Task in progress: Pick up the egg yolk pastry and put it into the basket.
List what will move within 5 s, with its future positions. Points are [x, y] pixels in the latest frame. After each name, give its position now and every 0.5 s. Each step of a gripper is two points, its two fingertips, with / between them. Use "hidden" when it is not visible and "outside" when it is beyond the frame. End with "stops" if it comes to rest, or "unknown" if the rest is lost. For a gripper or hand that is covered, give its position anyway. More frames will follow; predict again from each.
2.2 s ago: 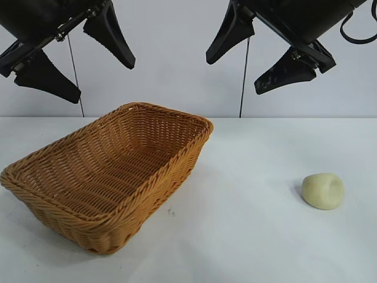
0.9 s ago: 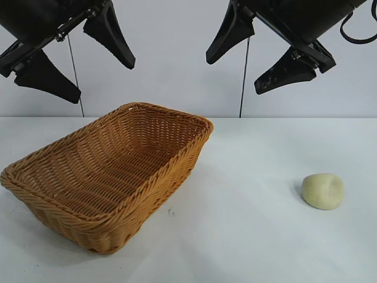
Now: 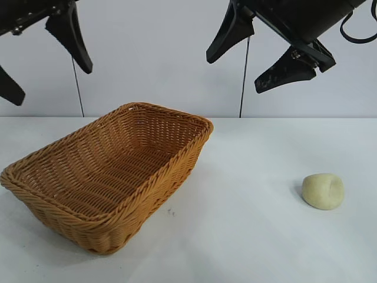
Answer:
brown wicker basket: [107, 176] [107, 176] [107, 176] [107, 176] [109, 176] [125, 169] [147, 160] [157, 170] [156, 178] stops
robot's left gripper: [33, 99]/[81, 80] outside/[42, 112] outside/[30, 142] [2, 216]/[50, 180] [32, 242]/[64, 214] [47, 214]/[56, 208] [59, 168]/[68, 165] [77, 164]/[85, 163] [76, 184]/[84, 182] [59, 185]/[97, 178] [50, 113]/[90, 108]

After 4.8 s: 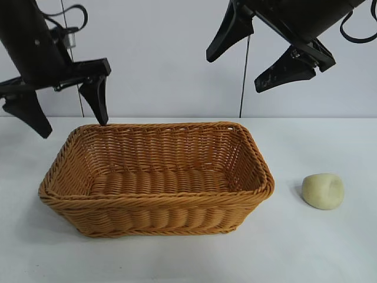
pale yellow egg yolk pastry: [323, 191] [323, 191] [323, 191] [323, 191] [323, 191] [323, 191] [323, 191] [323, 191] [323, 191] [322, 178] [321, 153]
robot's left gripper: [57, 136]/[96, 129] [6, 108]/[47, 104] outside/[7, 110] outside outside stops
robot's right gripper: [220, 70]/[250, 89] [220, 70]/[250, 89] [220, 70]/[250, 89] [220, 70]/[250, 89] [220, 70]/[249, 90] [220, 71]/[249, 90] [225, 75]/[255, 92] [306, 96]/[343, 97] [313, 153]/[349, 154] [308, 197]/[337, 198] [317, 163]/[323, 163]

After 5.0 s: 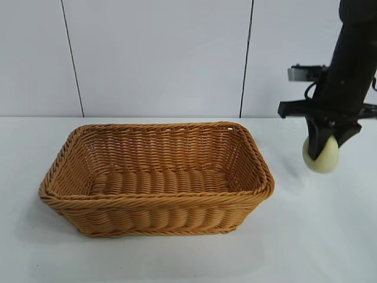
pale yellow egg yolk pastry: [321, 153] [303, 95] [235, 98] [162, 131] [161, 174] [160, 180] stops
robot's right gripper: [317, 163]/[323, 163] [307, 93]/[314, 93] [225, 100]/[231, 99] [161, 139]/[167, 138] [157, 170]/[169, 167] [152, 150]/[184, 144] [186, 95]/[217, 91] [287, 82]/[319, 79] [334, 80]/[367, 80] [364, 113]/outside outside

